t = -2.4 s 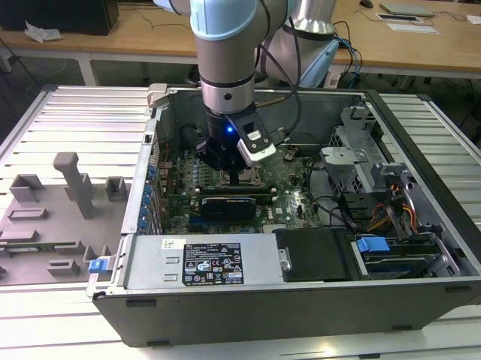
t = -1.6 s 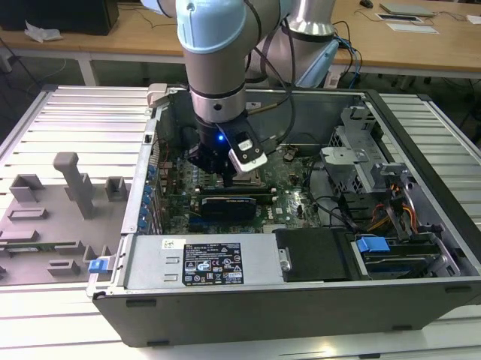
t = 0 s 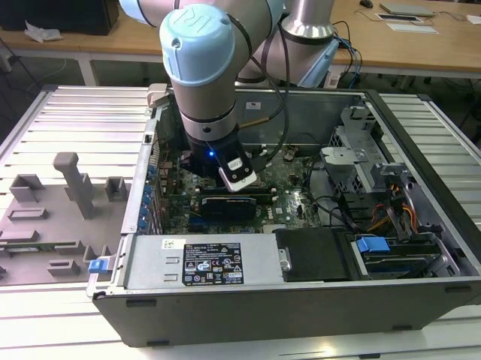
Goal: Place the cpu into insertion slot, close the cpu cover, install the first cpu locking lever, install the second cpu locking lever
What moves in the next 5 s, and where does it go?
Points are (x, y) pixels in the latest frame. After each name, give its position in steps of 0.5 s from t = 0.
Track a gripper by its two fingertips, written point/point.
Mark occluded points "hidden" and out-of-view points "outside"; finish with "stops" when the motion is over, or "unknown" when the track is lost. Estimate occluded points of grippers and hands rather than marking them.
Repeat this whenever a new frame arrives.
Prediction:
gripper: (222, 184)/(222, 184) (222, 184)/(222, 184) (222, 183)/(221, 183) (222, 183)/(221, 183) (222, 177)/(221, 177) (222, 170)/(222, 170) (223, 170)/(222, 170) (226, 170)/(225, 170) (233, 172)/(233, 172) (232, 176)/(232, 176) (228, 180)/(227, 180)

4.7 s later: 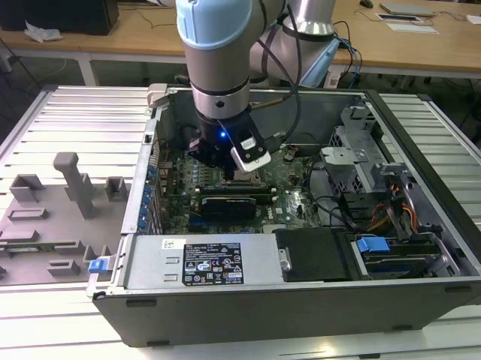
gripper: (230, 178)/(230, 178) (226, 182)/(226, 182) (225, 186)/(224, 186) (223, 187)/(223, 187) (223, 187)/(222, 187) (222, 185)/(222, 185) (222, 185)/(221, 185) (222, 180)/(221, 180) (222, 179)/(222, 179) (234, 179)/(234, 179) (242, 175)/(242, 175)

